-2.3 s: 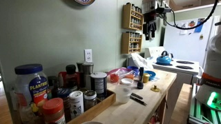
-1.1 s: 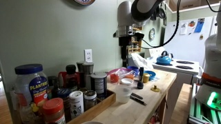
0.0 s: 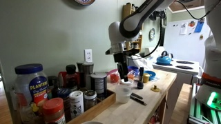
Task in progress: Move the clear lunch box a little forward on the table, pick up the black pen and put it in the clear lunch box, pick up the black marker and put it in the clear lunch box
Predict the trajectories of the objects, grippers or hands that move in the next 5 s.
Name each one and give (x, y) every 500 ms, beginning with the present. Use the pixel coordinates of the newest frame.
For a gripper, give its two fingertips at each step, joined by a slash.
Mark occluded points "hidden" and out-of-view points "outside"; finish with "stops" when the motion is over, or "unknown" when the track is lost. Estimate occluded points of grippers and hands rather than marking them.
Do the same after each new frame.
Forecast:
clear plastic lunch box: (123, 94) (123, 94) (123, 94) (123, 94) (122, 88) (120, 82) (119, 83) (116, 86) stops
gripper: (122, 79)/(126, 81) (122, 79)/(126, 81) (120, 83)/(124, 86) (120, 86)/(122, 88) (120, 85)/(121, 86) (119, 78)/(119, 78) (121, 79)/(120, 79) (120, 80)/(119, 81) (120, 75)/(116, 78) (127, 75)/(126, 78) (137, 84)/(138, 89)

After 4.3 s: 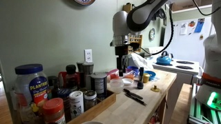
black pen: (136, 100) (136, 100) (136, 100) (136, 100) (135, 100) (134, 100) (138, 93) (136, 85) (127, 75) (124, 77) (121, 80)
gripper: (124, 73)/(121, 76) (134, 82)/(134, 86) (139, 88)/(139, 94) (137, 93)/(136, 99) (137, 97)/(136, 101) (135, 99)/(135, 100) (137, 96)/(137, 97) (140, 80)/(140, 81) (130, 72)/(130, 73) (126, 76)/(126, 77) (123, 77)/(123, 78)

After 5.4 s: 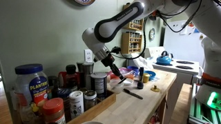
black marker: (133, 94) (133, 94) (133, 94) (133, 94) (133, 94) (133, 94) (133, 94) (133, 94) (131, 89) (129, 82) (126, 75)
gripper: (122, 78)/(123, 79) (120, 73)/(121, 77) (124, 73)/(125, 78) (135, 79)/(134, 86) (139, 84)/(136, 91) (139, 87)/(136, 94) (137, 93)/(135, 97) (137, 96)/(137, 97) (145, 89)/(144, 90) (143, 76)/(144, 77) (134, 70)/(135, 70)

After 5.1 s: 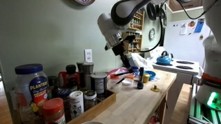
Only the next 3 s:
black marker: (125, 73) (123, 75) (121, 77) (119, 79) (119, 80) (118, 82) (117, 83)
gripper: (132, 72)/(132, 72) (127, 76)/(127, 77) (124, 77)/(124, 77) (124, 77)/(124, 78) (123, 78)/(123, 79) (124, 78)/(123, 80) (121, 75)/(120, 79)

